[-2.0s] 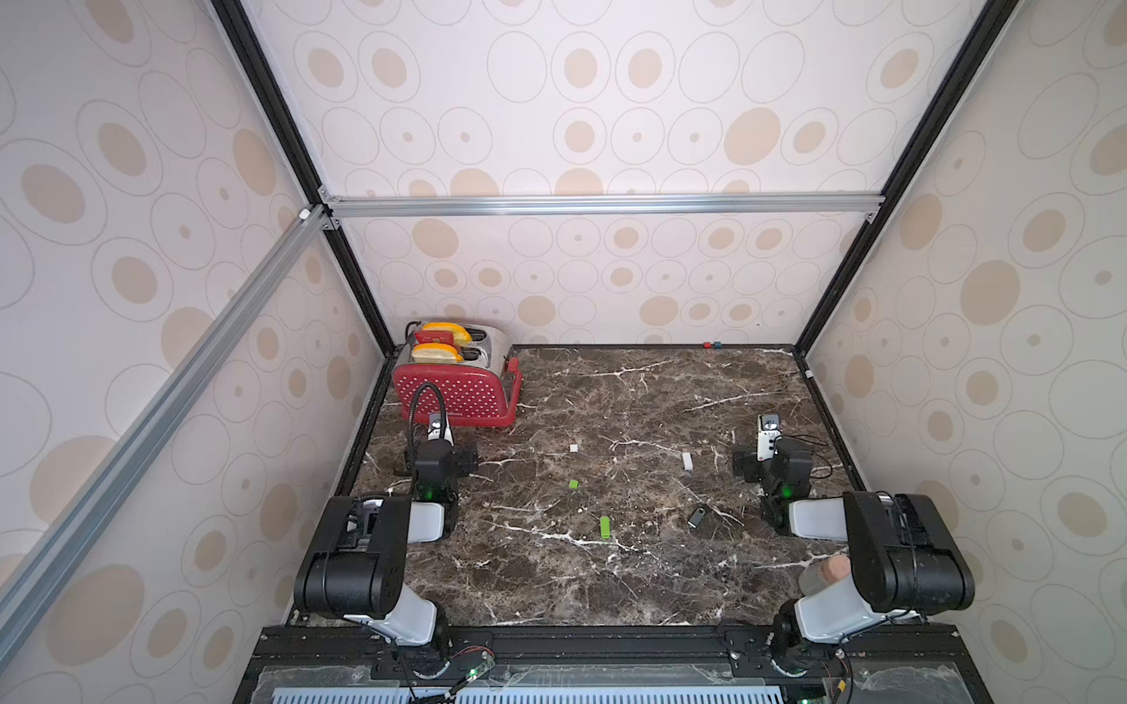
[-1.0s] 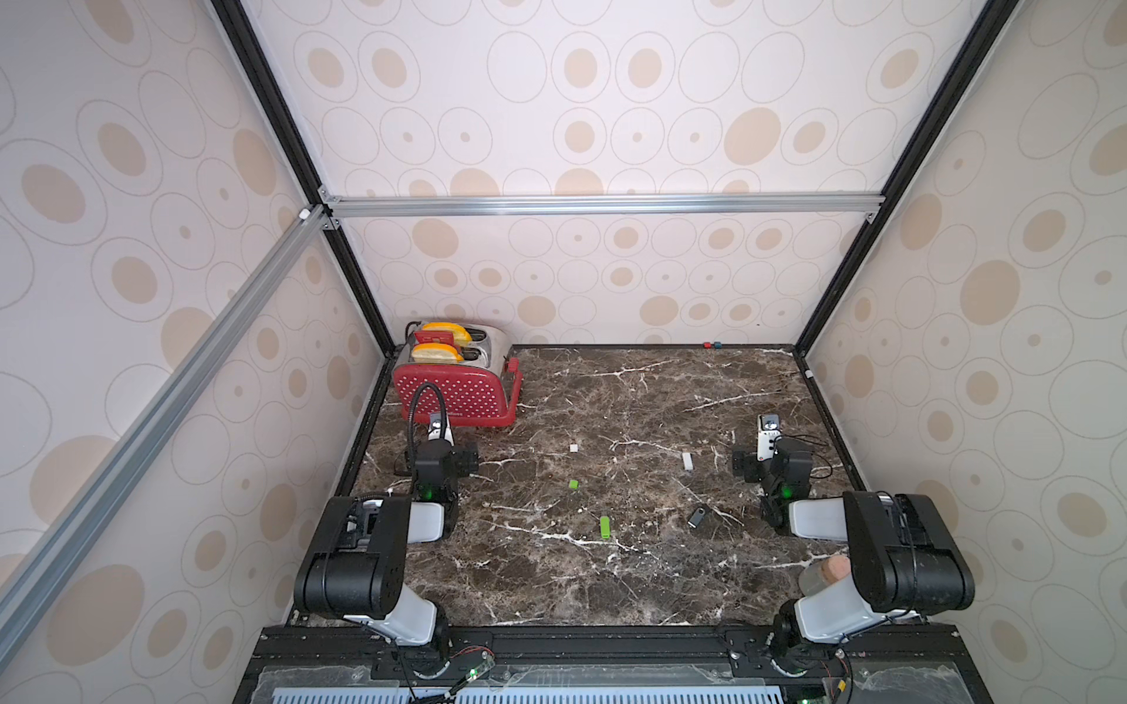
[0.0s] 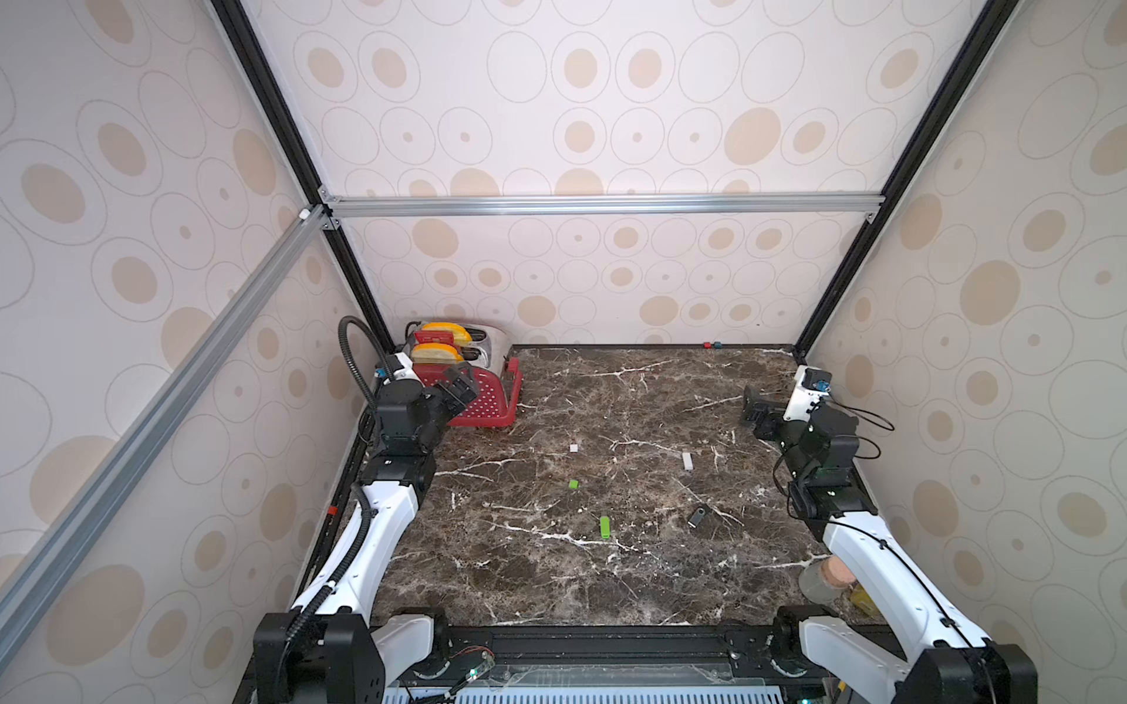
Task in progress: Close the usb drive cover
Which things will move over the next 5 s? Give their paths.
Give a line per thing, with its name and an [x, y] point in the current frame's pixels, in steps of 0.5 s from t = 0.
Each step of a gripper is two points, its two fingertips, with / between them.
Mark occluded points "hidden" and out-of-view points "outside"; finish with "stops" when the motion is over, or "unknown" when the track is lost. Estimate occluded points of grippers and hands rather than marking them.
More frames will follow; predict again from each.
robot's left gripper: [438, 392]/[466, 365] [477, 399]/[506, 376] [508, 447]/[544, 428] [521, 441]/[559, 427] [522, 450]/[561, 438] [492, 460]/[532, 444] [486, 459]/[526, 442] [486, 458]/[525, 442] [486, 458]/[525, 441] [497, 466]/[536, 451] [524, 463]/[563, 454]
robot's right gripper: [746, 388]/[792, 393] [717, 402]/[759, 411] [710, 454]/[748, 458] [703, 495]/[735, 496] [647, 522]/[674, 513] [611, 522]/[634, 514] [599, 528]/[620, 521] [600, 532]/[620, 527] [602, 532]/[616, 528] [607, 530]/[615, 528] [630, 532]/[637, 530]

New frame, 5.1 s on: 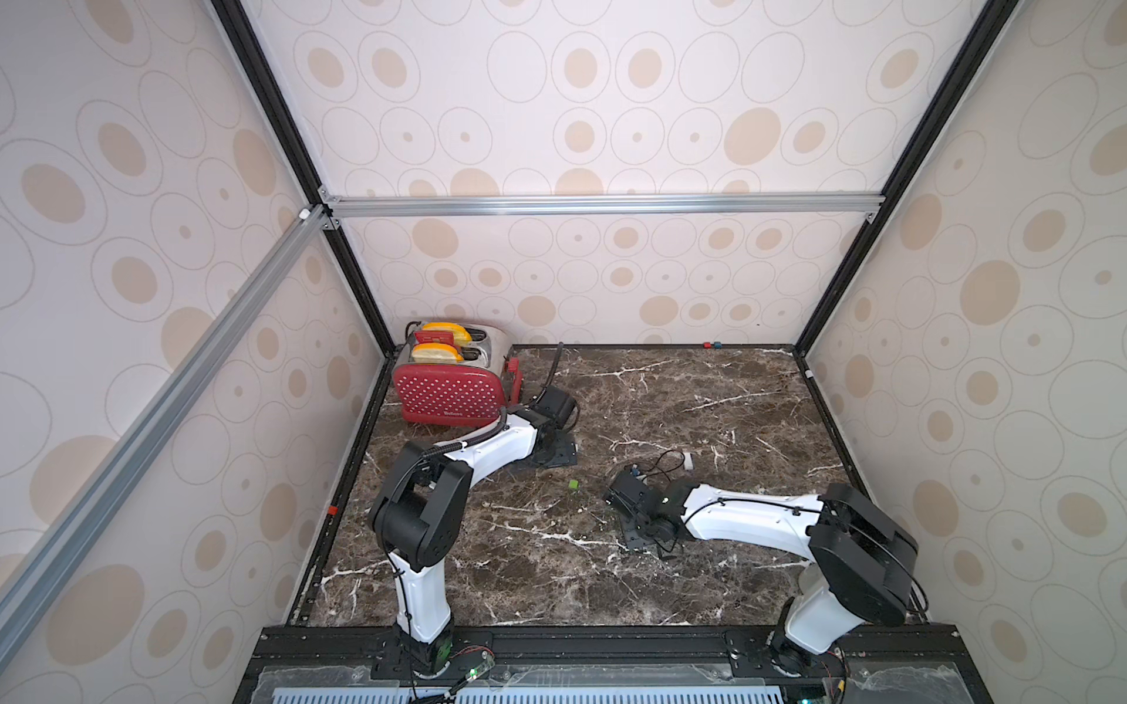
robot's left gripper: [529, 465]/[567, 457] [549, 476]/[586, 474] [555, 482]/[585, 481] [558, 483]/[584, 483] [564, 488]/[584, 488] [567, 490]/[583, 491] [567, 490]/[583, 491] [570, 488]/[584, 489] stops

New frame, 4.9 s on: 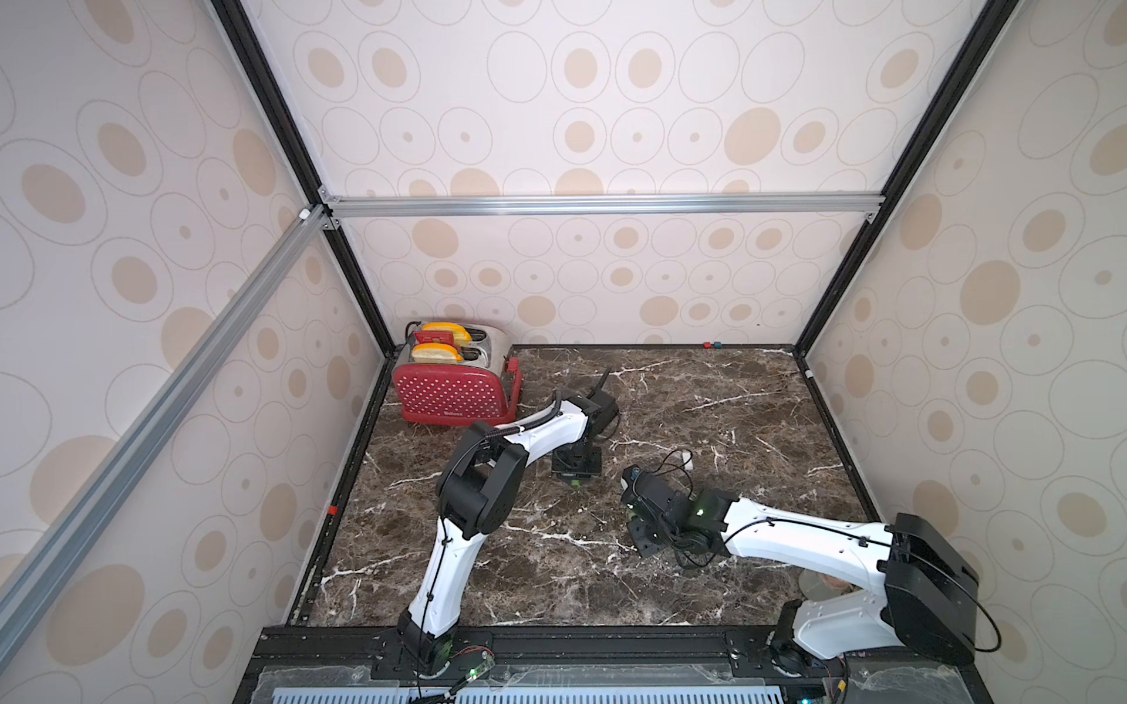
green USB drive: [630, 514] [630, 520] [629, 521] [640, 505] [634, 493] [629, 484] [630, 474] stops
small green USB cap: [574, 480] hidden hidden hidden hidden hidden hidden [623, 442] [628, 445] [629, 450] [627, 454]
robot's left gripper: [575, 484]/[581, 484] [583, 471]/[589, 470] [592, 463]/[598, 461] [598, 450]/[604, 447] [609, 436]/[614, 434] [610, 435]/[613, 432] [612, 437]/[614, 435] [627, 442]/[629, 441] [628, 451]/[629, 450] stops
robot's right gripper: [636, 531]/[642, 527] [637, 537]/[643, 533] [632, 535]/[637, 531] [643, 516]/[647, 513] [638, 506]/[641, 504] [633, 501]/[634, 500] [635, 493]/[635, 492] stops

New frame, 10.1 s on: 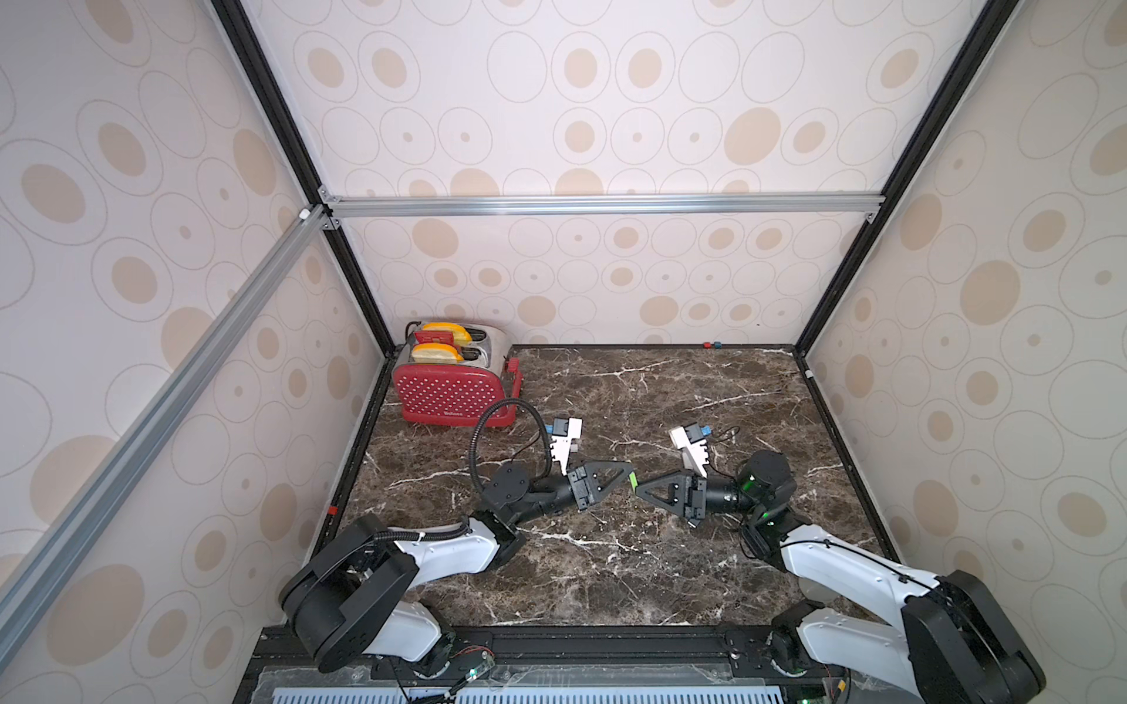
green USB drive: [634, 479] [634, 479] [632, 480] [634, 480] [636, 485] [638, 490] [639, 495] [641, 495] [645, 444] [646, 441] [640, 455]
small green USB cap: [630, 466] [630, 466] [629, 468] [631, 467] [633, 473] [636, 478] [636, 482] [637, 482] [643, 431] [644, 430] [637, 445]
robot's left gripper: [631, 471]/[633, 472] [631, 472]/[632, 473] [630, 473]/[631, 473] [634, 473]/[635, 474] [635, 479]/[636, 480] [638, 485]/[639, 486] [636, 489]/[638, 491] [639, 487]/[641, 489] [651, 551]/[657, 558] [619, 535]/[631, 552] [570, 513]/[601, 524]
robot's right gripper: [637, 492]/[636, 490] [637, 492]/[636, 490] [636, 491]/[635, 489] [638, 491]/[636, 489] [639, 496]/[637, 494] [642, 501]/[640, 499] [644, 503]/[642, 501] [645, 502]/[643, 501] [646, 460]/[645, 458] [649, 457]/[648, 455] [641, 467]/[643, 466]

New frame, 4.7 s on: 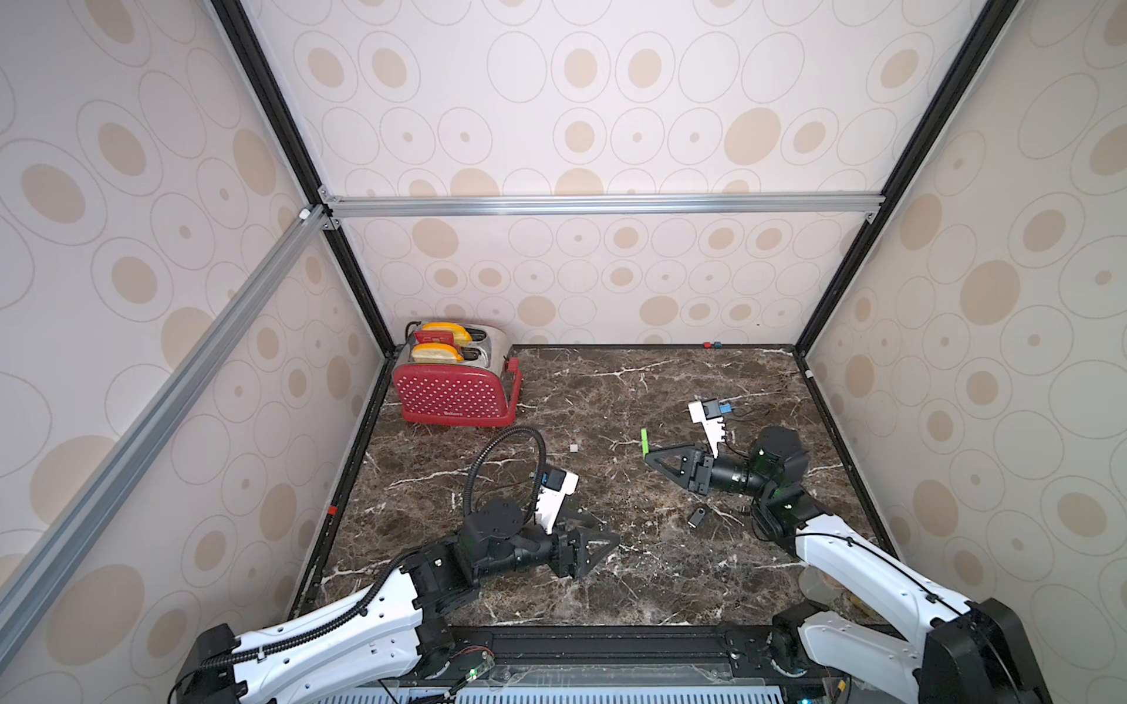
green USB drive: [645, 444] [637, 462] [630, 477] hidden hidden hidden hidden [648, 496] stops
small green USB cap: [643, 433] [634, 453] [627, 470] hidden hidden hidden hidden [643, 486] stops
robot's left gripper: [597, 523]/[618, 538] [556, 510]/[590, 518] [539, 507]/[575, 511] [536, 507]/[573, 511] [535, 508]/[572, 512] [534, 509]/[572, 514] [528, 504]/[572, 507] [534, 467]/[578, 458] [541, 450]/[581, 436] [550, 440]/[587, 432] [549, 443]/[583, 442]
robot's right gripper: [647, 459]/[647, 457] [635, 468]/[638, 467] [632, 492]/[638, 491] [642, 503]/[648, 501] [646, 503]/[652, 500] [643, 504]/[655, 499] [638, 502]/[662, 492] [663, 459]/[690, 453] [679, 465]/[705, 461] stops

